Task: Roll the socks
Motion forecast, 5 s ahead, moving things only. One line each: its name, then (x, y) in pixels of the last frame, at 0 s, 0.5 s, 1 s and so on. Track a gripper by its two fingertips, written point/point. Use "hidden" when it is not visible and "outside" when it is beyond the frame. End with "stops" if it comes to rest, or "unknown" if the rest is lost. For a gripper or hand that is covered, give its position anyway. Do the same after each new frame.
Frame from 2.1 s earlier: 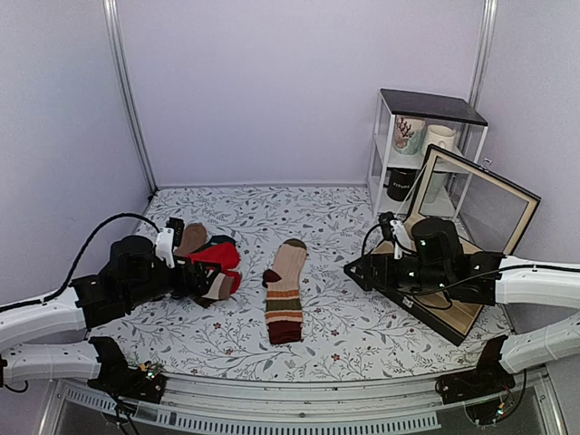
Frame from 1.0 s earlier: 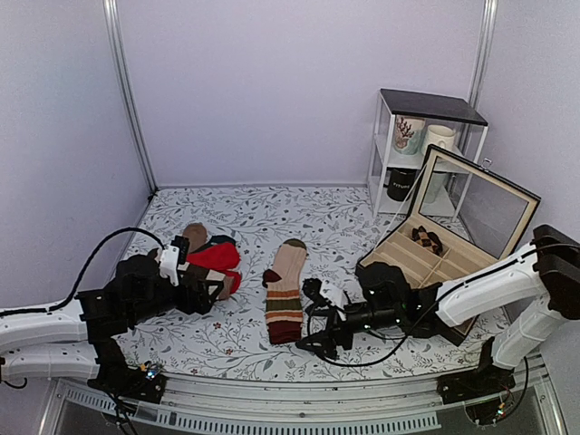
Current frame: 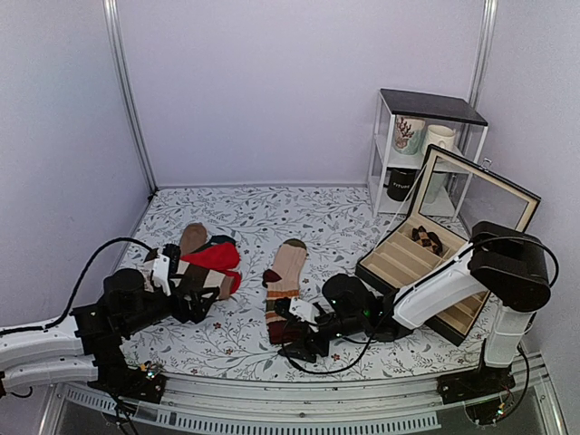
robot's left gripper: (193, 279)/(219, 292) (204, 281)/(228, 300) (230, 294)/(248, 324) (263, 318)/(273, 350) (277, 324)/(285, 351) (282, 330)/(289, 352) (288, 340)/(288, 340) (283, 342)/(283, 342) (282, 343)/(282, 343) (282, 343)/(282, 343) (279, 338)/(283, 345)
robot's right gripper: (279, 353)/(284, 327) (282, 345)/(287, 329) (286, 342)/(287, 339) (291, 341)/(293, 339) (294, 344)/(296, 342) (294, 346)/(296, 344) (294, 347)/(297, 345) (295, 350)/(302, 338) (296, 353)/(297, 332) (291, 356)/(292, 336) (293, 347)/(293, 345)

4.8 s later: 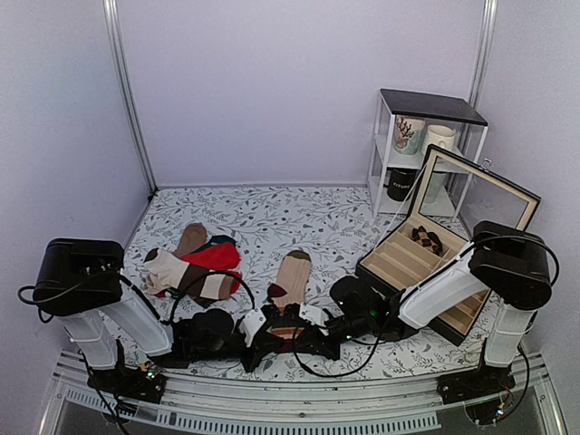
robot's left gripper: (283, 343)/(283, 343) (273, 326)/(282, 344) (276, 338)/(284, 360) (279, 340)/(286, 358) (284, 347)/(287, 357) (287, 353)/(287, 353) (287, 356)/(287, 356) (290, 357)/(290, 357) stops
robot's right gripper: (293, 349)/(293, 345) (290, 346)/(291, 345) (292, 348)/(294, 347) (293, 350)/(295, 349) (294, 351)/(295, 350) (292, 353)/(297, 349) (301, 365)/(306, 346) (299, 364)/(303, 343) (298, 374)/(301, 354) (303, 359)/(307, 340) (310, 364)/(314, 342)

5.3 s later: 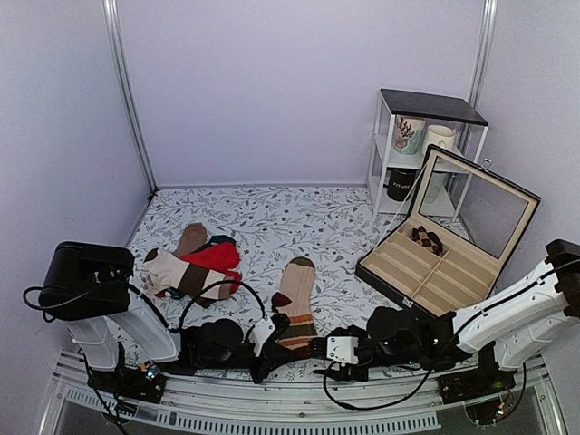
beige striped sock pair: (295, 307) (295, 307) (295, 308) (295, 309) (296, 313) (298, 317) stops
robot's left gripper: (293, 358)/(293, 358) (293, 359)/(293, 359) (294, 359)/(294, 359) (275, 351)/(285, 373) (279, 356)/(288, 382) (274, 358)/(279, 376) (285, 365)/(288, 382) (286, 362)/(289, 379) (291, 365)/(293, 379) (293, 366)/(293, 367) (291, 367)/(291, 368)
robot's right gripper: (314, 369)/(316, 343) (308, 371)/(308, 347) (310, 370)/(310, 353) (307, 358)/(308, 351) (302, 365)/(304, 360) (306, 366)/(308, 363) (307, 368)/(309, 364) (307, 368)/(309, 365) (307, 368)/(310, 365) (307, 369)/(310, 365) (317, 360)/(322, 347)

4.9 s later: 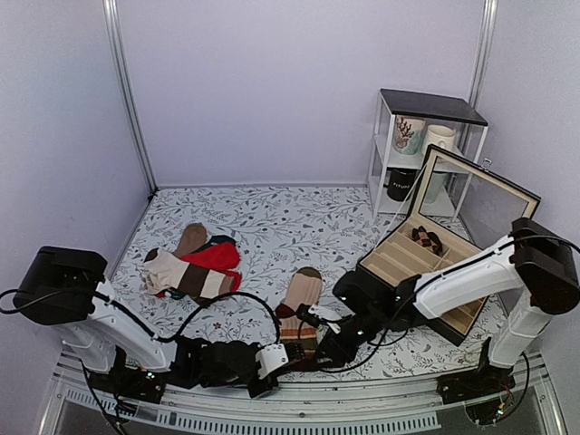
robot's left gripper: (291, 367)/(291, 368) (292, 367)/(293, 368) (294, 367)/(294, 368) (294, 367)/(295, 368) (267, 350)/(273, 365) (274, 344)/(279, 364) (293, 352)/(296, 370) (295, 363)/(295, 364) stops
robot's right gripper: (310, 364)/(316, 354) (311, 365)/(311, 343) (311, 378)/(312, 358) (309, 369)/(310, 361) (308, 366)/(309, 362) (308, 363)/(310, 361) (309, 366)/(311, 364) (309, 366)/(311, 365) (307, 367)/(311, 362) (314, 372)/(315, 350) (314, 377)/(316, 355)

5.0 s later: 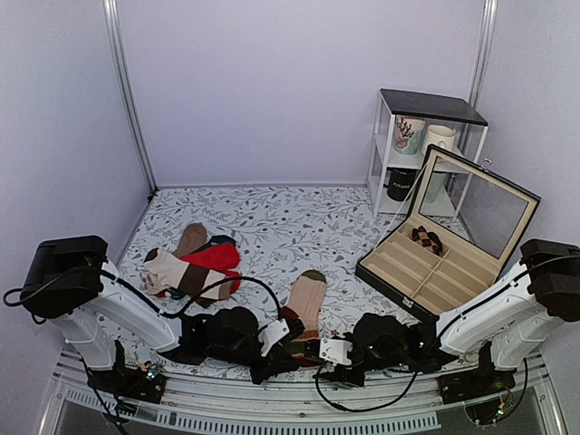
robot's left gripper: (294, 366)/(295, 367) (294, 366)/(294, 367) (276, 340)/(282, 359) (279, 345)/(284, 365) (289, 357)/(291, 367) (292, 366)/(292, 366) (290, 371)/(291, 372) (292, 371)/(292, 371) (291, 370)/(291, 371) (274, 339)/(279, 356) (281, 354)/(283, 371)
robot's right gripper: (314, 377)/(316, 355) (309, 370)/(310, 362) (307, 369)/(309, 364) (306, 369)/(307, 367) (307, 373)/(308, 371) (306, 375)/(308, 372) (319, 367)/(323, 351) (308, 387)/(308, 363) (304, 373)/(304, 368) (300, 372)/(301, 370) (304, 369)/(305, 367)

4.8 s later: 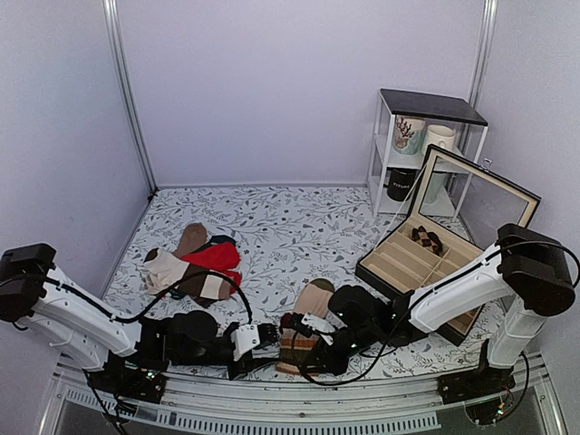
robot's left gripper: (277, 342)/(280, 360) (285, 358)/(287, 373) (288, 367)/(288, 368) (285, 367)/(285, 368) (287, 368)/(287, 368) (277, 363)/(280, 374) (274, 345)/(278, 367) (283, 353)/(286, 375) (287, 369)/(287, 370) stops
robot's right gripper: (303, 368)/(304, 366) (305, 370)/(305, 368) (302, 372)/(306, 365) (316, 376)/(319, 360) (304, 381)/(306, 363) (302, 372)/(302, 368) (301, 367)/(302, 364) (302, 371)/(303, 369) (304, 373)/(306, 371) (305, 367)/(310, 358) (308, 380)/(309, 359)

